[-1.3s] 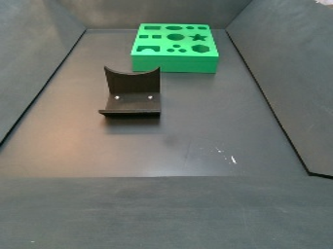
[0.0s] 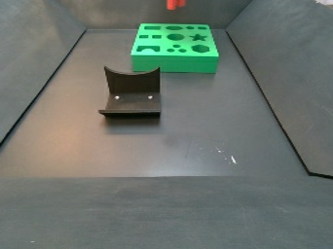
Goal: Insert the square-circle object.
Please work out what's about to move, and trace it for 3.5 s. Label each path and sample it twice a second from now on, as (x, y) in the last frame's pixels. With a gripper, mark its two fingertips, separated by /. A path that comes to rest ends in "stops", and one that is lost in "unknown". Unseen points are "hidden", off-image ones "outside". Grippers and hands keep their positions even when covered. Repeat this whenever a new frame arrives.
red square-circle peg: (176, 4) (177, 5) (183, 6) (194, 9) (197, 11) (197, 12) stops
robot gripper: outside outside outside outside (204, 6)/(202, 4) (204, 9)/(202, 6) (205, 11)/(203, 7) (204, 17)/(202, 13)

